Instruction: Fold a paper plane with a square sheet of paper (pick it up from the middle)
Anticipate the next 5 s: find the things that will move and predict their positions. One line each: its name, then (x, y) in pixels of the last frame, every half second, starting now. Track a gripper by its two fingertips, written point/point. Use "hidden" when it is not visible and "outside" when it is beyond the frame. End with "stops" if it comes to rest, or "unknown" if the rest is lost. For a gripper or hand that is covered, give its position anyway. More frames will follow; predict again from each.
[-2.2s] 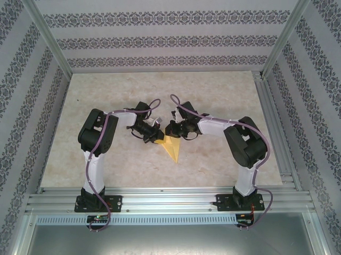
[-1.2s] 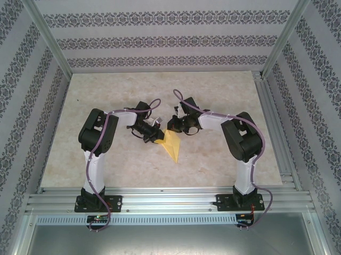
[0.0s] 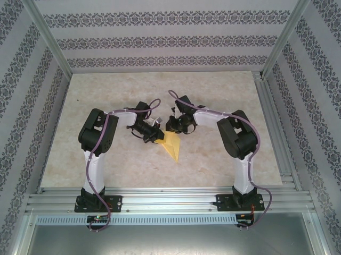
robot's left gripper: (164, 142)/(165, 142) (164, 142)/(165, 142) (164, 142)/(165, 142) (164, 142)/(165, 142) (163, 141)/(168, 137) (134, 131)/(141, 125) (127, 137)/(134, 129) (134, 139)/(140, 132) (147, 145)/(153, 140) (147, 142)/(153, 137) (147, 141)/(153, 136)
robot's right gripper: (166, 130)/(168, 131) (170, 145)/(171, 146) (170, 151)/(170, 151) (170, 163)/(170, 163) (175, 162)/(179, 162) (154, 151)/(160, 149) (162, 148)/(169, 145) (168, 143)/(175, 140) (171, 148)/(177, 148) (170, 151)/(175, 150) (173, 147)/(173, 147)

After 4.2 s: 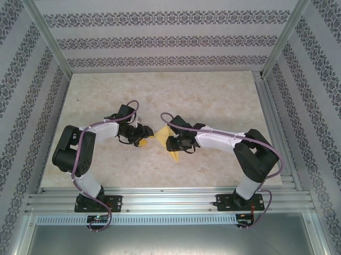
yellow folded paper: (168, 140) (170, 139) (173, 137) (175, 135) (176, 136) (176, 137) (175, 137) stops
robot's left gripper: (147, 143)/(153, 137) (147, 142)/(153, 137) (146, 140)/(154, 132) (147, 137)/(155, 129) (161, 134)/(164, 132) (170, 144)/(170, 143) stops
robot's right gripper: (169, 148)/(175, 147) (171, 150)/(172, 149) (173, 141)/(173, 141) (178, 142)/(180, 143) (182, 146)/(184, 147) (180, 145)/(182, 146) (175, 146)/(177, 147) (173, 146)/(177, 147) (180, 142)/(186, 143) (177, 144)/(184, 144) (173, 147)/(178, 146)

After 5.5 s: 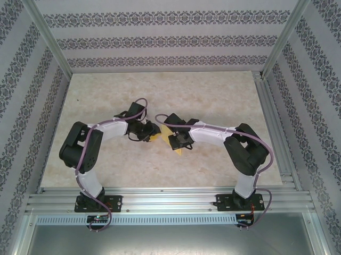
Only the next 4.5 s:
yellow folded paper: (171, 138) (171, 137) (171, 137) (173, 135) (181, 125) (187, 114) stops
robot's left gripper: (157, 138)/(160, 135) (139, 131)/(142, 127) (139, 132)/(142, 128) (133, 135)/(136, 132) (132, 131)/(135, 127) (135, 132)/(138, 128) (135, 130)/(138, 126) (116, 119)/(125, 114) (92, 128)/(112, 125) (102, 119)/(120, 119)
robot's right gripper: (177, 145)/(177, 145) (173, 143)/(176, 142) (175, 142)/(175, 142) (174, 142)/(174, 142) (186, 122)/(187, 122) (187, 121)/(187, 121) (185, 114)/(194, 113) (222, 105)/(243, 108) (233, 124)/(252, 128) (224, 111)/(243, 112)

